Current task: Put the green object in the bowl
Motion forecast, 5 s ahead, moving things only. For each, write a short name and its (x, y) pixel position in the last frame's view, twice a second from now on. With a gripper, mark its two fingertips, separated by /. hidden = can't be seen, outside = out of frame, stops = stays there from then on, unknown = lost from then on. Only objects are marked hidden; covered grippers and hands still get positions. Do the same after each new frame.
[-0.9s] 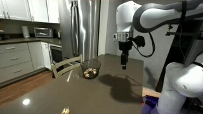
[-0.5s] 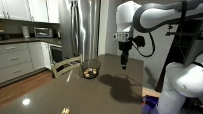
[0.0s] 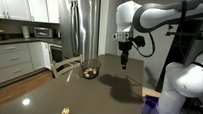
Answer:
black robot gripper: (124, 69)/(126, 62) (123, 70)/(125, 63) (115, 69)/(118, 61) (98, 74)/(102, 64) (80, 85)/(87, 73) (68, 101)/(74, 85) (59, 112)/(65, 94) (60, 113)/(66, 103) (62, 113)/(65, 110) (64, 112)/(65, 110) (69, 98)/(70, 96)

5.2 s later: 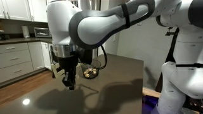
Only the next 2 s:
small gold-wrapped candy: hidden hidden (88, 59) (88, 63) (89, 70)
black robot gripper: (72, 90)/(73, 88) (79, 66)/(80, 65) (85, 61)/(87, 60) (87, 58)/(91, 56) (87, 56)/(95, 52)

